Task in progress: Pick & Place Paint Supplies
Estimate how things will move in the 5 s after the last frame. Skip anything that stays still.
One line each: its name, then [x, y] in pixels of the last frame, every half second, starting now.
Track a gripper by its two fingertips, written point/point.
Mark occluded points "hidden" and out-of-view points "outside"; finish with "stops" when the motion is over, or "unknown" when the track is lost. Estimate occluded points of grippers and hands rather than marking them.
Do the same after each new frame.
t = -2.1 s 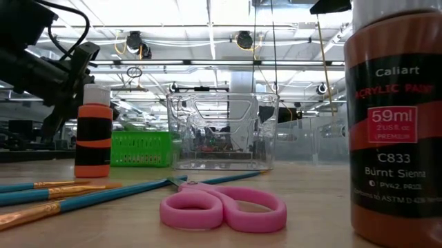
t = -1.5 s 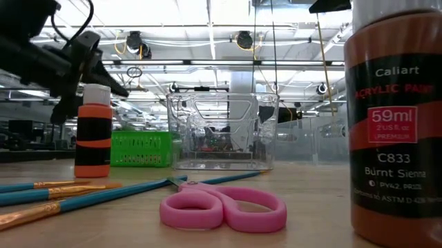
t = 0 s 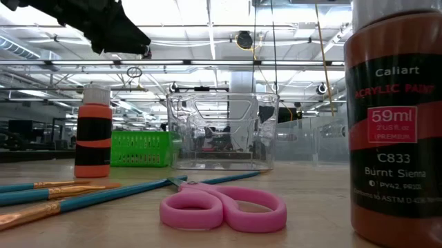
pink scissors: [222, 205] [222, 205] [222, 205] [222, 205] [222, 205] [222, 205] [222, 205] [222, 205] [226, 201] [231, 195] [237, 189]
robot's left gripper: [147, 51]/[152, 41] [150, 43]/[155, 33] [165, 43]/[171, 36] [174, 31]/[177, 20] [176, 1]/outside outside [238, 32]/[177, 18] [268, 132]/[202, 160] [251, 169]/[191, 204] [282, 137]/[277, 158] outside

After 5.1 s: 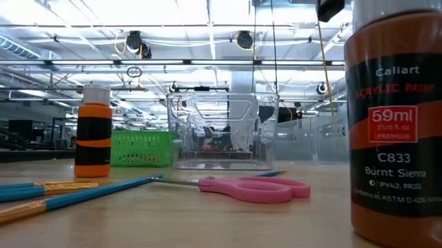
pink scissors: [238, 188] [238, 188] [241, 189] [244, 190] [243, 125] [239, 56] [234, 34] [229, 13] [186, 35] [137, 84] [138, 105]
robot's left gripper: outside outside outside outside outside outside [193, 12]/outside outside [170, 20]/[170, 19] [116, 70]/[116, 70] [113, 106]/[114, 106]
robot's right gripper: outside [262, 81]/[260, 86] [279, 184]/[273, 180] [291, 211]/[289, 207] [280, 183]/[280, 183] [256, 43]/[256, 43] outside outside outside outside outside

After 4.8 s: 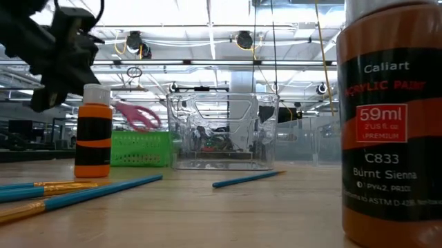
pink scissors: [128, 113] [153, 93] [139, 116] [136, 125] [137, 137] [137, 145] stops
robot's left gripper: [108, 99]/[108, 98] [131, 82]/[131, 82] [117, 115]/[117, 115] [121, 113]/[122, 112] [122, 118]/[129, 106] [131, 80]/[135, 59] [125, 56]/[125, 38] [121, 68]/[124, 53] [121, 66]/[125, 50] stops

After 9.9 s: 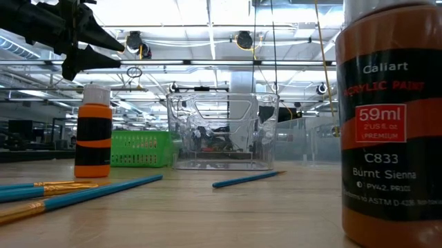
purple paint bottle: hidden hidden hidden hidden hidden hidden hidden [238, 23] [231, 32] [230, 35] [230, 37]
robot's left gripper: [122, 64]/[126, 48] [122, 64]/[126, 48] [122, 64]/[126, 48] [122, 63]/[126, 48] [122, 64]/[126, 48] [122, 63]/[126, 47] [127, 46]/[130, 27] [145, 36]/[146, 17] [195, 7]/outside [233, 13]/outside [232, 22]/[237, 2]
robot's right gripper: outside outside outside outside outside outside [249, 26]/[247, 32] [221, 48]/[220, 54] [219, 54]/[219, 59] [219, 59]/[219, 64] [219, 57]/[219, 62]

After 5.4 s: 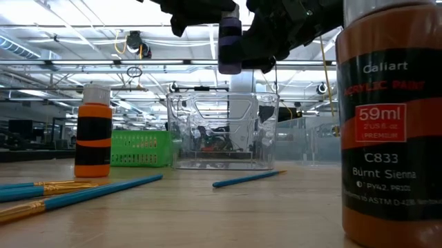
purple paint bottle: [230, 39] hidden [230, 154] stops
orange paint bottle: [94, 132] [94, 132] [94, 132] [94, 132] [94, 132] [94, 132] [94, 131] [93, 131] [110, 112] [168, 57] [172, 59]
robot's left gripper: [232, 18]/[235, 9] [213, 24]/[213, 24] [206, 60]/[206, 59] [199, 37]/[197, 22] [93, 46]/[63, 12] [75, 87]/[53, 78] [87, 132]/[59, 130] [115, 152]/[91, 155] [132, 125]/[124, 123] [189, 65]/[187, 60] [188, 71]/[187, 67]
robot's right gripper: [219, 59]/[219, 64] [250, 44]/[250, 56] [251, 41]/[252, 52] [252, 43]/[252, 54] [252, 43]/[252, 54] [251, 40]/[251, 51] [251, 40]/[251, 51] [251, 40]/[251, 51] [248, 27]/[248, 39] [222, 3]/[224, 17] [173, 23]/[178, 36]

